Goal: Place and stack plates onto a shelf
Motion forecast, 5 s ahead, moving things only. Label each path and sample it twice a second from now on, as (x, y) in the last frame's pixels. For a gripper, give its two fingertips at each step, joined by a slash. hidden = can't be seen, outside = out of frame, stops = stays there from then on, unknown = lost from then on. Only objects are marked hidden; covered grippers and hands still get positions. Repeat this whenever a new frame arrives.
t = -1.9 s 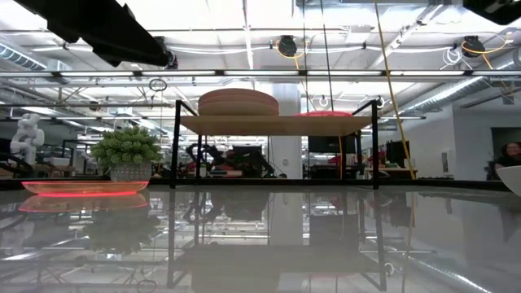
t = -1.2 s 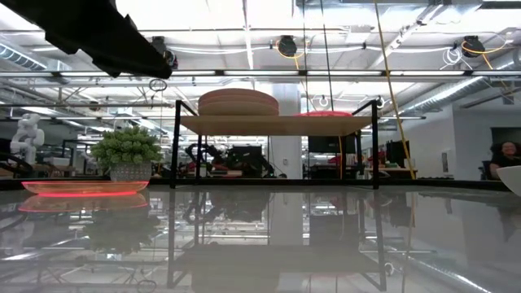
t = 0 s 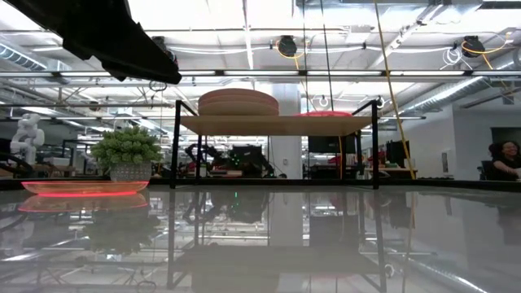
white plate: (519, 174) (501, 169) (427, 92) (365, 100) (324, 97) (311, 94) (307, 84) (295, 62) (285, 46) (275, 29) (254, 34)
robot's left gripper: (181, 79)/(176, 71) (188, 75)/(185, 68) (223, 51)/(220, 44) (239, 33)/(226, 38) (237, 53)/(215, 68) (237, 96)/(217, 114) (230, 101)/(224, 105) (230, 97)/(229, 98) (230, 84)/(228, 85) (240, 38)/(239, 39) (237, 38)/(237, 38)
robot's right gripper: outside outside outside (449, 90)/(449, 90) (404, 77)/(404, 77) (390, 70)/(390, 70) (381, 61)/(376, 63) outside/(306, 16) outside outside outside

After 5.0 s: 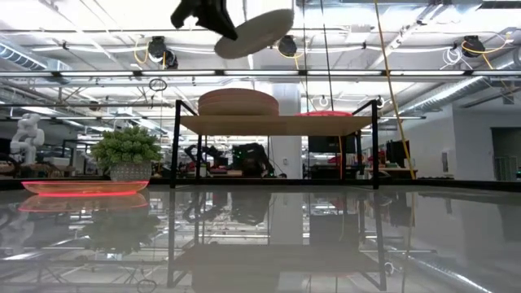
white plate: (254, 34) (242, 66) (239, 83) (237, 84) (237, 97) stops
robot's left gripper: (237, 38)/(237, 38) (229, 63)/(229, 63) (228, 79)/(227, 79) (226, 80)/(225, 80) (228, 79)/(226, 80) (228, 69)/(225, 69) (180, 78)/(174, 74) (109, 159)/(99, 166) (77, 177)/(59, 191) (60, 190)/(47, 200) (51, 196)/(50, 197)

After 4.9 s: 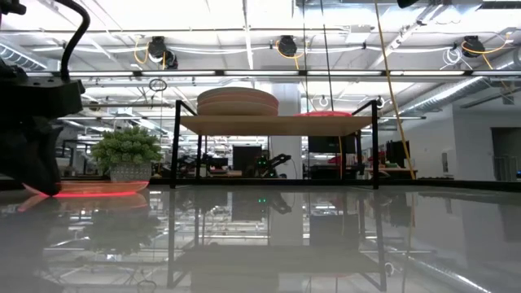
translucent orange plate: (86, 188) (86, 183) (132, 142) (181, 88) (206, 71) (221, 74) (223, 70) (237, 68) (250, 66) (291, 71) (300, 57)
robot's left gripper: (53, 194)/(50, 197) (55, 189)/(54, 189) (84, 137)/(83, 137) (117, 83)/(116, 83) (135, 68)/(133, 69) (150, 73)/(149, 74) (152, 66)/(151, 66) (184, 45)/(168, 53) (201, 47)/(163, 58) (214, 42)/(197, 56) (200, 53)/(191, 60)
robot's right gripper: outside outside outside (337, 9)/(316, 13) (313, 60)/(290, 53) (300, 73)/(291, 69) (296, 77)/(295, 77) (295, 77)/(295, 77) (306, 64)/(306, 64) (339, 63)/(339, 63) (333, 48)/(333, 48)

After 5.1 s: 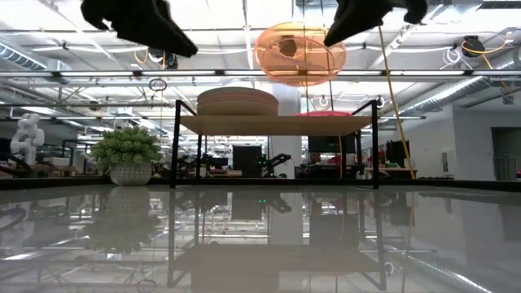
translucent orange plate: (300, 54) (310, 75) (320, 90) (321, 103) (320, 107) (321, 112) (323, 116) stops
robot's left gripper: (197, 53)/(191, 57) (178, 55)/(177, 48) (187, 60)/(193, 54) (187, 63)/(193, 57) (187, 64)/(193, 57) (187, 64)/(194, 56) (193, 55)/(197, 45) (192, 50)/(192, 50) (170, 73)/(170, 73) (150, 92)/(150, 92) (143, 98)/(143, 98)
robot's right gripper: (330, 44)/(330, 44) (326, 64)/(326, 64) (334, 78)/(334, 78) (335, 94)/(335, 94) (333, 100)/(333, 100) (335, 93)/(332, 91) (337, 61)/(336, 62) (338, 57)/(338, 57) (343, 68)/(343, 68) (365, 96)/(365, 96) (386, 92)/(386, 92)

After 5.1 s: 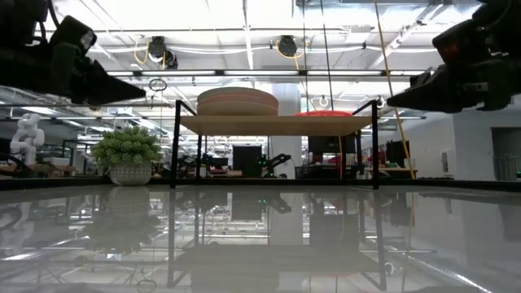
robot's left gripper: (144, 94)/(144, 94) (146, 85)/(146, 85) (143, 76)/(143, 75) (141, 62)/(141, 62) (137, 53)/(137, 53) (135, 70)/(135, 70) (137, 75)/(137, 75) (132, 76)/(132, 76) (126, 72)/(126, 72) stops
robot's right gripper: (390, 96)/(390, 96) (395, 90)/(395, 90) (400, 91)/(400, 91) (404, 83)/(404, 83) (412, 78)/(412, 78) (409, 83)/(409, 83) (409, 91)/(409, 91) stops

